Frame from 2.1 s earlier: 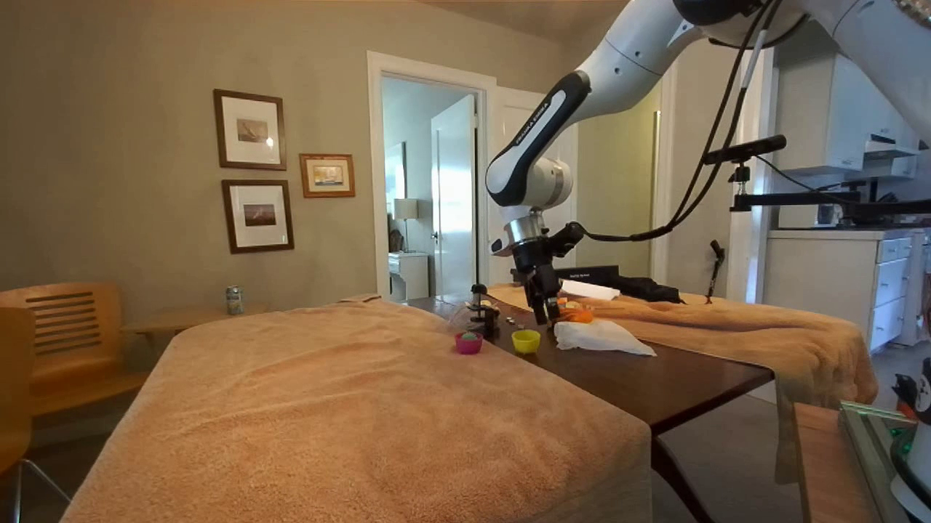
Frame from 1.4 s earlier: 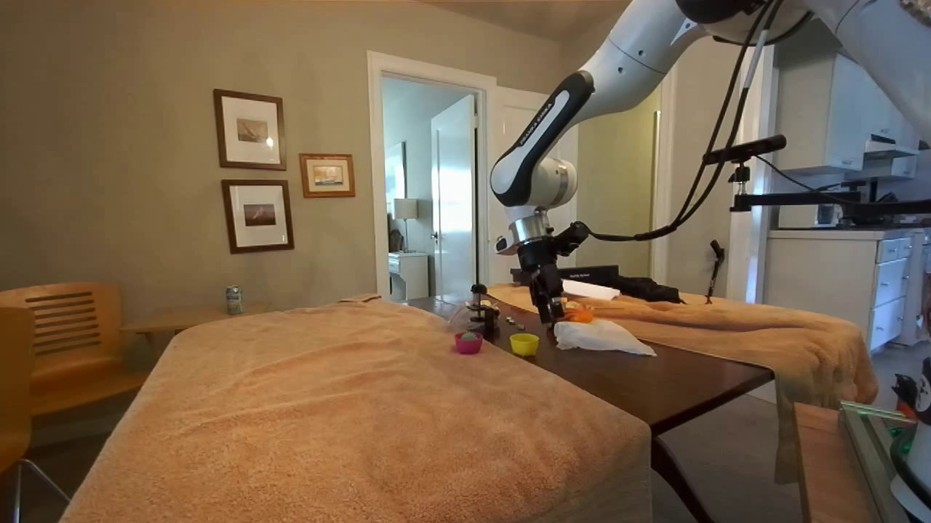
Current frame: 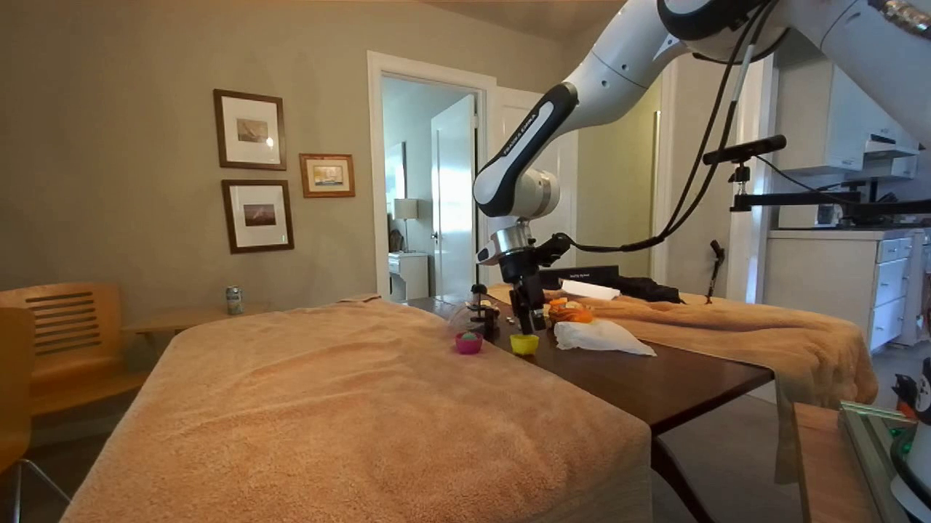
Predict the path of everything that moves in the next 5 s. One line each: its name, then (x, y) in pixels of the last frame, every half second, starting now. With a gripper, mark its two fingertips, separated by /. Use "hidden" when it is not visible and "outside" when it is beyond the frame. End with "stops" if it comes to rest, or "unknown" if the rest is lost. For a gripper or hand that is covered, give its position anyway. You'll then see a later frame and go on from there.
gripper: (530, 333)/(542, 330) (530, 335)/(541, 332) (536, 339)/(546, 336) (540, 340)/(549, 338) (543, 342)/(550, 339) (545, 341)/(552, 339) (547, 321)/(557, 320) (529, 290)/(550, 290) (516, 298)/(545, 295) (509, 316)/(539, 312) (502, 327)/(533, 323)

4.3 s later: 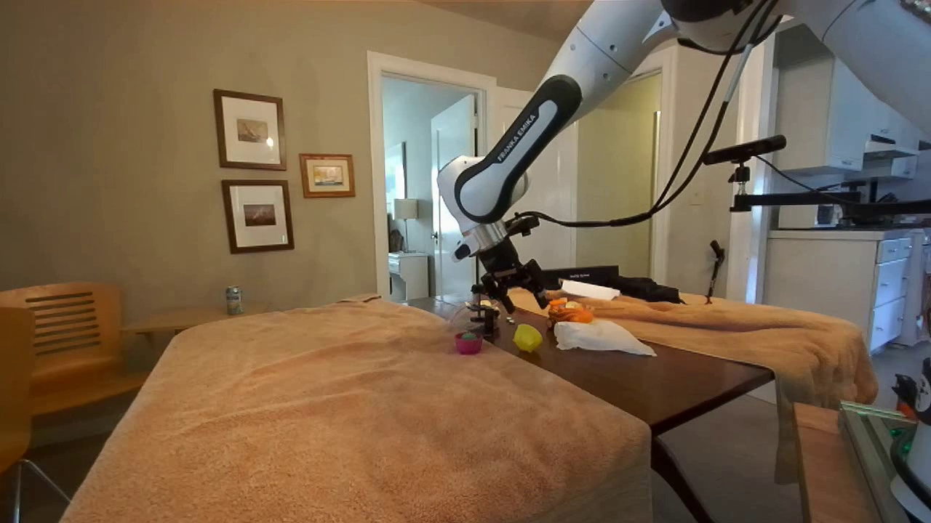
gripper: (514, 310)/(543, 306) (503, 324)/(534, 320) (500, 330)/(532, 325) (501, 330)/(533, 325) (505, 334)/(537, 329) (510, 337)/(541, 332) (518, 339)/(538, 335) (509, 334)/(529, 335) (499, 332)/(517, 339) (492, 336)/(509, 347) (510, 319)/(525, 331)

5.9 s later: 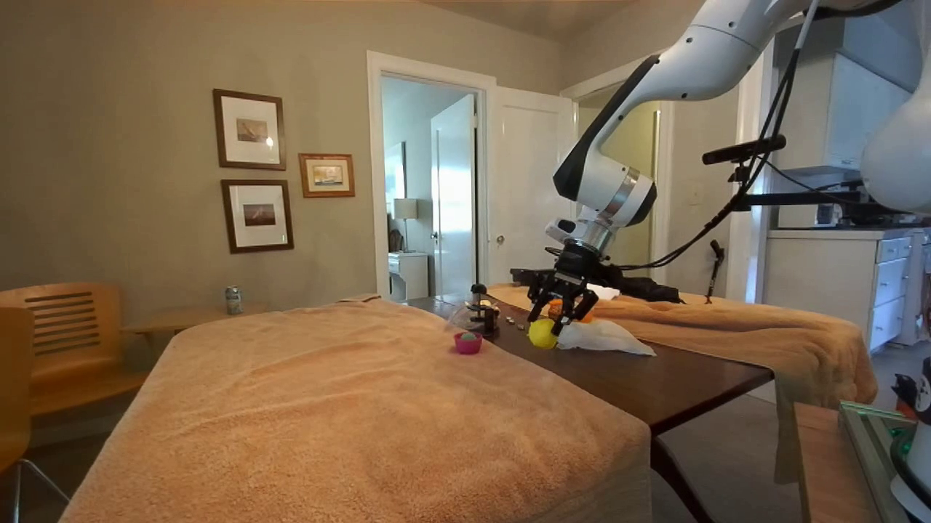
small yellow cup: (543, 334) (550, 330) (558, 326) (562, 328) (561, 335) (561, 343) (562, 351) (563, 360) stops
gripper: (533, 325)/(554, 335) (545, 324)/(570, 331) (548, 319)/(574, 324) (552, 318)/(579, 323) (550, 328)/(579, 333) (554, 328)/(583, 332) (561, 327)/(607, 332) (561, 329)/(608, 333) (550, 335)/(596, 338) (538, 348)/(584, 350) (543, 361)/(574, 361)

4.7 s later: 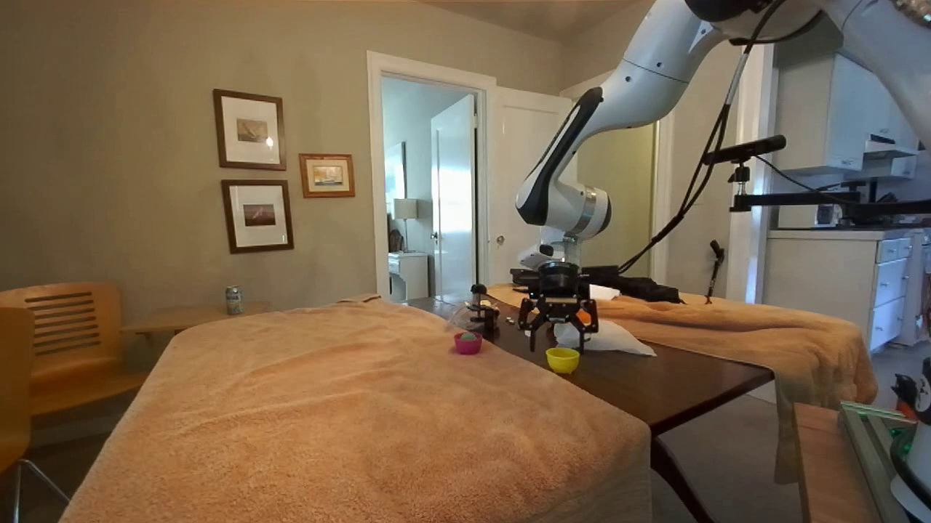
small yellow cup: (561, 360) (556, 359) (556, 354) (564, 350) (565, 331) (561, 307) hidden hidden hidden hidden hidden
gripper: (537, 352)/(582, 354) (544, 360)/(575, 360) (545, 355)/(573, 352) (546, 351)/(574, 346) (553, 333)/(578, 325) (544, 302)/(568, 293) (551, 269)/(575, 263) (563, 252)/(588, 247) (567, 245)/(592, 239) stops

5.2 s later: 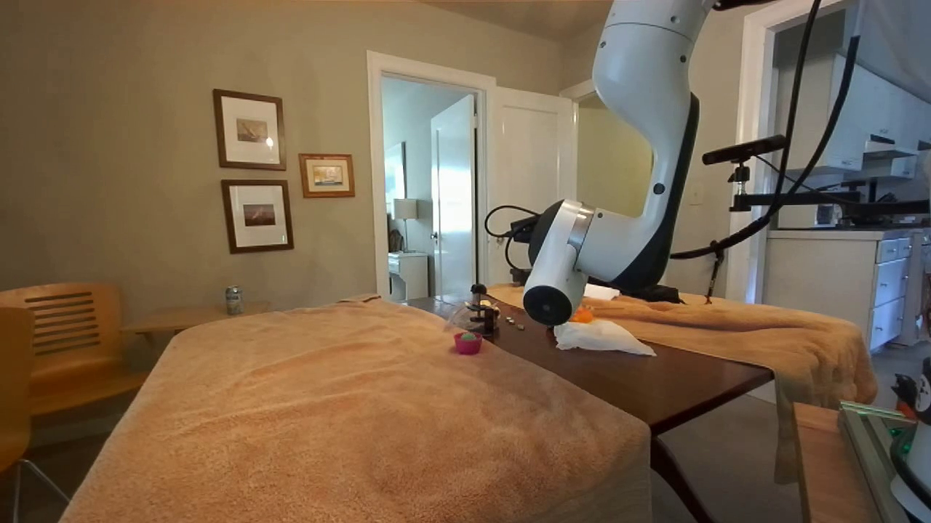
gripper: (562, 242)/(587, 235) (553, 245)/(592, 236) (553, 245)/(593, 236) (562, 247)/(601, 240) (615, 255)/(655, 255) (631, 271)/(669, 283) (614, 270)/(650, 286) (613, 271)/(649, 287) (596, 270)/(625, 293) (593, 272)/(613, 298) (588, 274)/(596, 300)

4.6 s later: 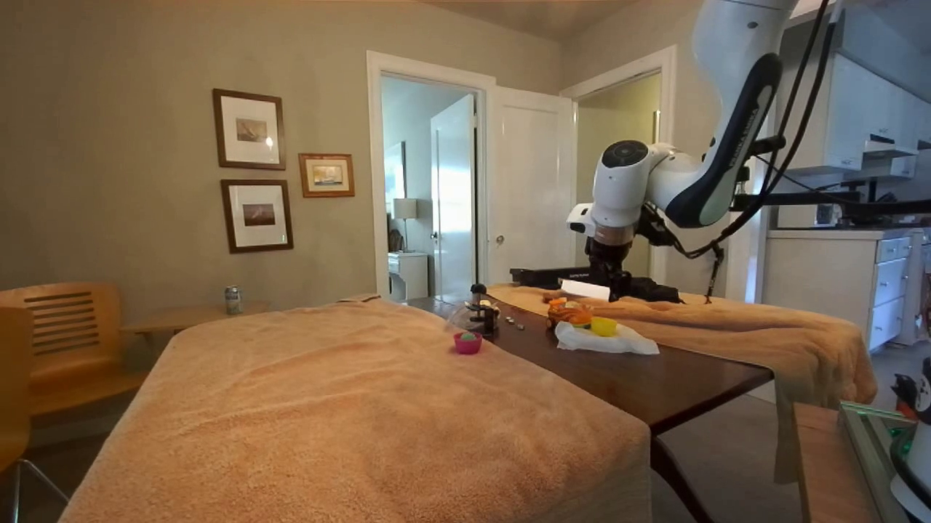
gripper: (594, 273)/(612, 300) (587, 272)/(592, 297) (587, 275)/(585, 296) (589, 262)/(578, 280) (592, 312)/(573, 326) (589, 323)/(568, 335) (590, 310)/(569, 323) (589, 318)/(568, 330) (603, 319)/(581, 327) (609, 309)/(587, 317) (605, 310)/(585, 320)

